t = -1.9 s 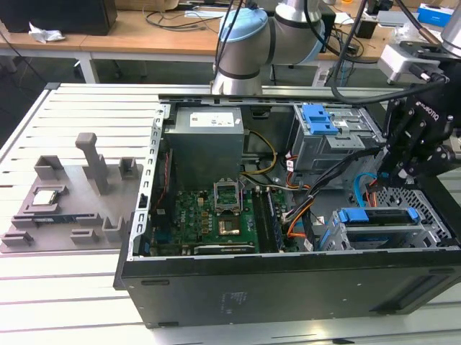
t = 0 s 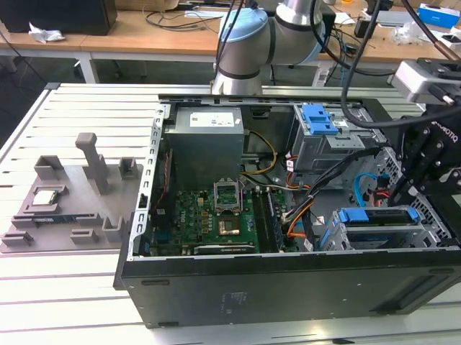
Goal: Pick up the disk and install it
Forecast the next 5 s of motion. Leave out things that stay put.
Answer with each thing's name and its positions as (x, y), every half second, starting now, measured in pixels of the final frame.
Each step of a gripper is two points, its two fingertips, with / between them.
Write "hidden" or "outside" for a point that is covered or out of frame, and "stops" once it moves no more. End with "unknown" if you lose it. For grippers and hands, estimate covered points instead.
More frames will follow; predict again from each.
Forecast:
gripper: (393, 198)/(395, 203) (393, 201)/(395, 205) (392, 203)/(394, 208) (390, 205)/(393, 210) (389, 207)/(392, 211) (389, 209)/(391, 213) (387, 209)/(390, 214) (392, 198)/(397, 206) (401, 188)/(401, 188) (404, 183)/(405, 184) (404, 183)/(405, 183)

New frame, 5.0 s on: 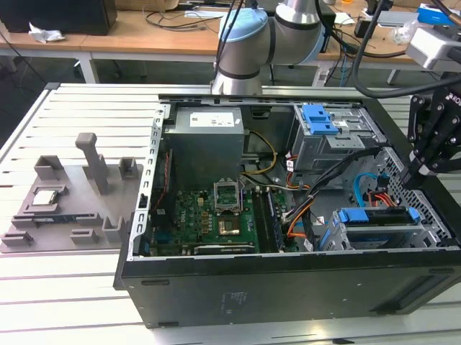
gripper: (404, 183)/(405, 183) (405, 183)/(405, 183) (401, 177)/(409, 189) (393, 170)/(400, 181) (380, 169)/(386, 180) (371, 173)/(377, 184) (369, 174)/(376, 184) (371, 176)/(374, 182) (371, 178)/(373, 181) (376, 187)/(378, 190) (379, 199)/(381, 203)

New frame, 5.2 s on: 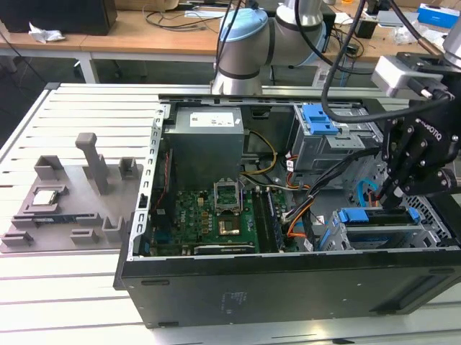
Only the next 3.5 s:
gripper: (379, 202)/(381, 205) (375, 207)/(377, 211) (373, 205)/(374, 209) (373, 205)/(375, 209) (374, 204)/(376, 208) (375, 208)/(377, 212) (373, 208)/(377, 216) (377, 199)/(381, 208)

